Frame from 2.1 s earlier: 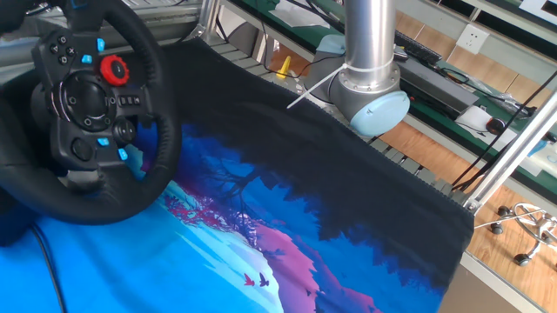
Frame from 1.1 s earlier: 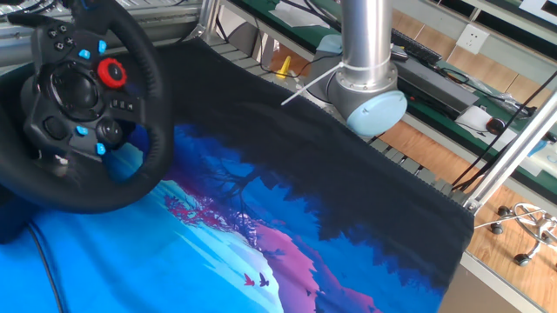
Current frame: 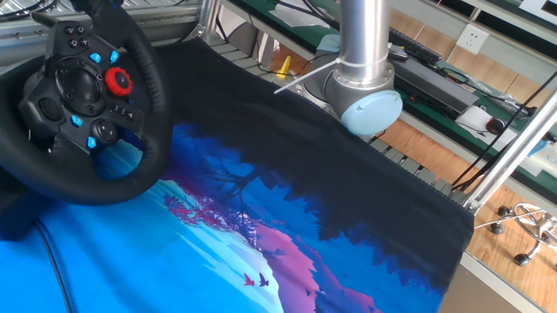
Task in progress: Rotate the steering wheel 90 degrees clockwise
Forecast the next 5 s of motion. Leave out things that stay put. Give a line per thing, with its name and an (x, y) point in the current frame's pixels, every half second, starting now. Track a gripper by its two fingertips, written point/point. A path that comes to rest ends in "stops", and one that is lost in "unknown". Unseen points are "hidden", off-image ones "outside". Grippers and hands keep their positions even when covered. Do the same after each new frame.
robot gripper: (80, 10)/(117, 9) (65, 5)/(102, 2) (64, 7)/(97, 4) (72, 14)/(93, 12) (80, 20)/(99, 17) (84, 21)/(103, 18) (91, 28)/(109, 26) (93, 26)/(110, 25) (89, 23)/(114, 22) (77, 15)/(116, 13) (72, 13)/(113, 12)

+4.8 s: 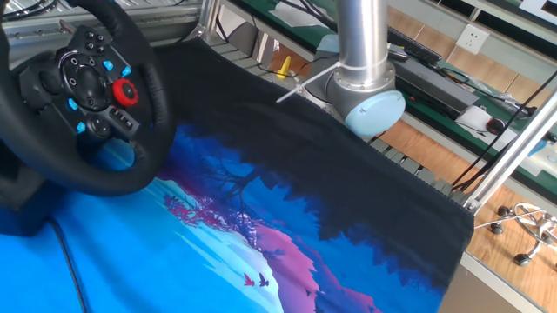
black steering wheel: (79, 90) (84, 96) (89, 101) (79, 107) (69, 104) stops
robot gripper: (69, 9)/(107, 6) (77, 18)/(121, 22) (97, 26)/(138, 28) (114, 49)/(153, 52) (124, 62)/(163, 67) (138, 31)/(173, 34) (139, 22)/(171, 22) (130, 15)/(161, 14) (124, 8)/(156, 7) outside outside

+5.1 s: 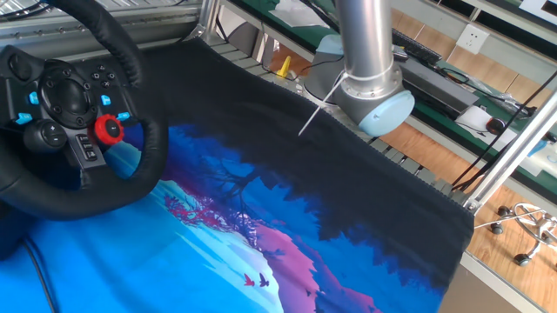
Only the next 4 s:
robot gripper: outside outside outside outside outside outside (137, 1)/(164, 12) (144, 26)/(170, 39) (131, 34)/(161, 48)

